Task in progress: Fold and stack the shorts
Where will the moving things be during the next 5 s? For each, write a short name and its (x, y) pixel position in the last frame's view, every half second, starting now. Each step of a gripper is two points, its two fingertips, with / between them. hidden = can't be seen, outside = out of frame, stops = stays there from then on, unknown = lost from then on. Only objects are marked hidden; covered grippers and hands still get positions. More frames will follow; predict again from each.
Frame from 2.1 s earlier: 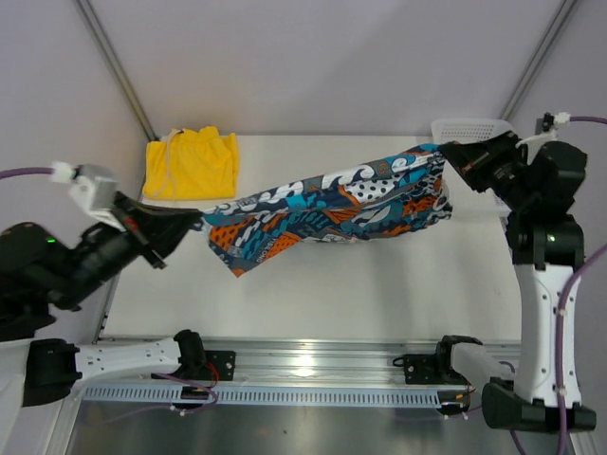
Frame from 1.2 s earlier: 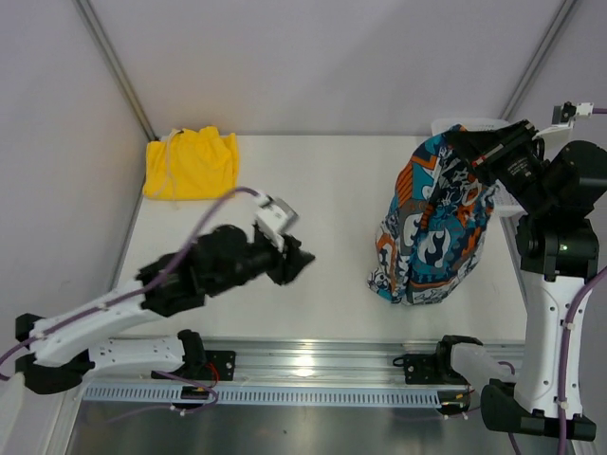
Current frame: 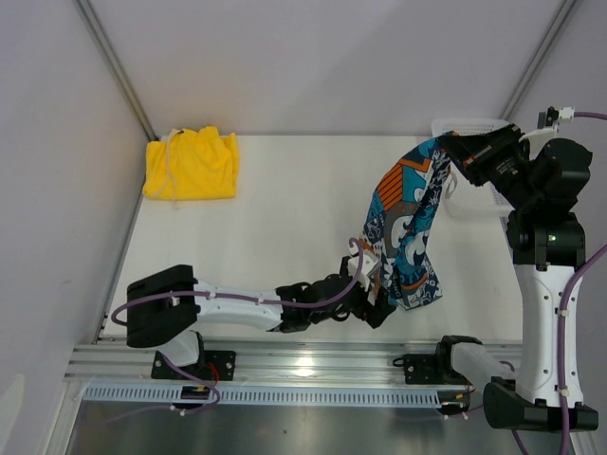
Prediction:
patterned blue and orange shorts: (404, 229) (405, 229) (399, 228) (368, 226) (338, 241) (370, 288) (338, 256) (331, 202) (321, 246) (358, 262) (345, 246)
robot's left gripper: (371, 283)/(395, 305) (373, 279)/(392, 291) (376, 284)/(376, 284) (304, 225)/(304, 225) (186, 236)/(186, 236) (181, 240)/(181, 240) (238, 184)/(238, 184) (225, 165)/(225, 165) (166, 246)/(166, 246) (238, 166)/(238, 166) (259, 186)/(259, 186)
robot's right gripper: (442, 138)/(442, 138) (442, 138)/(442, 138) (441, 140)/(441, 140) (420, 134)/(420, 134) (469, 168)/(469, 168) (481, 174)/(481, 174) (433, 140)/(433, 140) (424, 134)/(424, 134) (480, 177)/(480, 177) (444, 147)/(444, 147) (376, 151)/(376, 151)

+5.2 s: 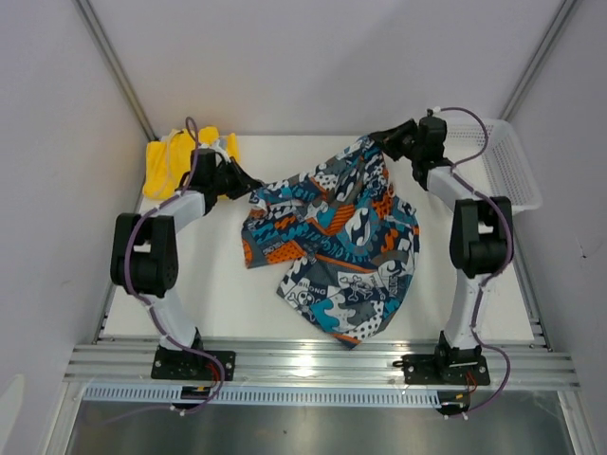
patterned blue and orange shorts: (341, 241) (340, 199) (340, 199) (340, 199) (340, 200) (334, 205) (328, 210) stops
robot's left gripper: (260, 184)/(260, 184) (229, 146)/(250, 135) (251, 164)/(278, 161) (353, 235)/(378, 252) (369, 264)/(389, 279) (356, 294)/(356, 294) (320, 305)/(320, 305) (316, 302)/(329, 311) (325, 304)/(343, 320) (330, 306)/(347, 323) (340, 311)/(340, 311)
robot's right gripper: (372, 136)/(372, 136) (364, 95)/(373, 111) (381, 133)/(399, 146) (401, 189)/(417, 198) (418, 187)/(432, 196) (424, 190)/(435, 198) (411, 202)/(421, 209) (403, 195)/(415, 204) (403, 192)/(410, 198) (407, 195)/(407, 196) (407, 196)/(407, 196)

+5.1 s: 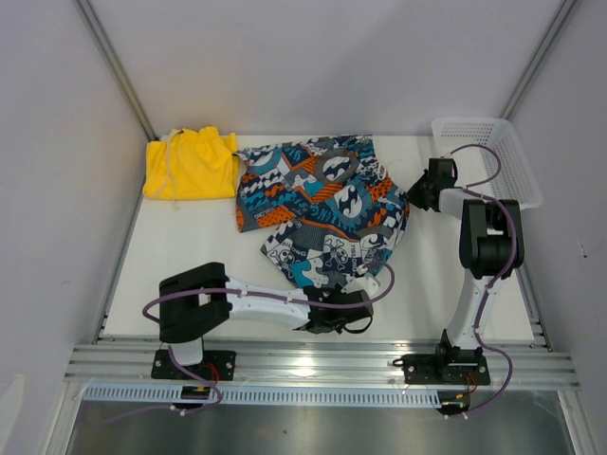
patterned blue and orange shorts: (325, 213) (337, 242) (356, 256) (355, 251) (350, 240) (350, 231) (349, 219) (352, 207) stops
robot's left gripper: (338, 313)/(338, 313) (371, 357)/(371, 357) (378, 373)/(378, 373) (332, 284)/(332, 284) (294, 222)/(294, 222) (286, 193)/(286, 193) (285, 182)/(285, 182) (283, 183)/(283, 183) (269, 196)/(282, 193) (270, 204)/(296, 203) (336, 244)/(358, 263)
robot's right gripper: (407, 198)/(407, 198) (425, 207)/(425, 207) (459, 217)/(459, 217) (455, 209)/(455, 209) (447, 189)/(447, 189) (441, 173)/(441, 173) (426, 158)/(426, 158) (418, 144)/(418, 144) (399, 121)/(411, 140) (400, 153)/(416, 168) (408, 172)/(425, 185)

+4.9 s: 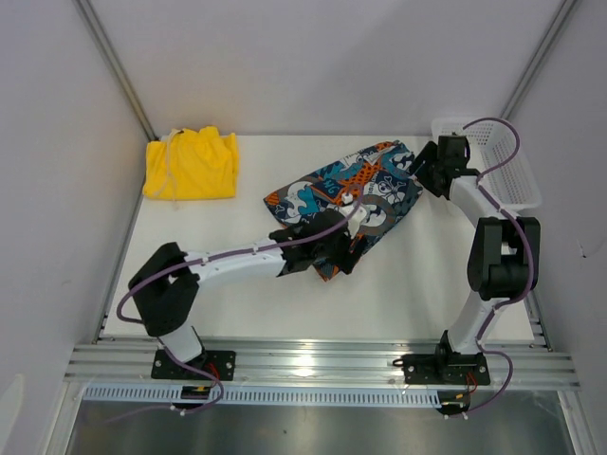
patterned blue and orange shorts: (349, 204) (349, 204) (331, 211) (309, 220) (306, 223) (287, 239) (279, 246) stops
robot's left gripper: (335, 240)/(357, 258) (339, 248)/(353, 261) (302, 267)/(302, 267) (232, 250)/(263, 248) (295, 230)/(324, 235) (305, 228)/(333, 235) (302, 243)/(328, 251) (303, 267)/(321, 273) (304, 268)/(321, 274) (301, 249)/(327, 258) (337, 262)/(360, 278)
robot's right gripper: (408, 171)/(425, 184) (407, 170)/(423, 183) (405, 170)/(421, 183) (373, 179)/(389, 186) (373, 208)/(380, 211) (342, 256)/(355, 259) (355, 257)/(374, 264) (362, 279)/(367, 281) (362, 277)/(365, 278) (370, 270)/(378, 274) (364, 267)/(373, 271)

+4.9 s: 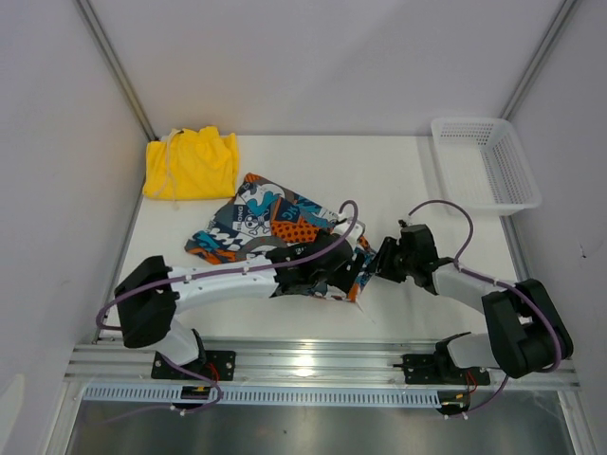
robot's left gripper: (330, 259)/(354, 275) (340, 271)/(362, 287) (332, 267)/(351, 279) (339, 276)/(342, 279) (337, 266)/(357, 279) (340, 264)/(356, 275) (342, 267)/(354, 275) (347, 274)/(347, 274) (342, 277)/(342, 277) (346, 287)/(346, 287) (351, 284)/(351, 284)

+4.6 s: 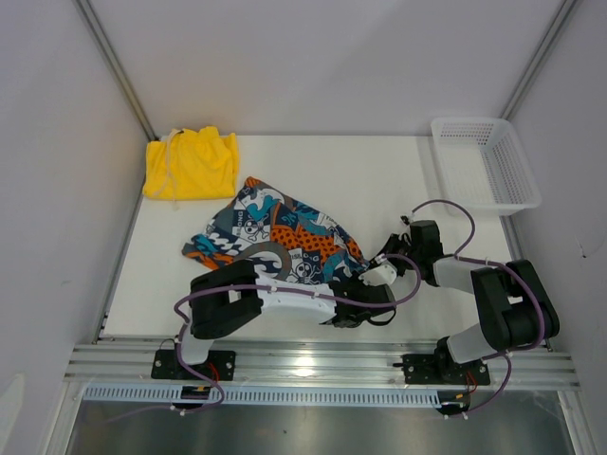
patterned blue and orange shorts: (280, 246) (280, 246) (279, 242) (281, 242) (281, 242) (281, 242) (281, 242) (281, 242) (290, 243) (312, 244) (311, 244)
robot's left gripper: (348, 289)/(348, 289) (352, 283)/(352, 283) (360, 279)/(360, 279) (364, 279)/(364, 279) (365, 280)/(365, 280) (365, 280)/(365, 280) (365, 280)/(365, 280) (362, 281)/(367, 284) (326, 272)/(342, 279) (235, 262)/(259, 258) (213, 275)/(236, 265)
robot's right gripper: (367, 264)/(367, 264) (369, 263)/(369, 263) (371, 255)/(379, 261) (370, 260)/(383, 274) (365, 258)/(376, 273) (361, 258)/(368, 269) (357, 257)/(362, 267) (358, 264)/(360, 266) (370, 258)/(371, 260) (383, 245)/(386, 246) (387, 246)/(390, 247)

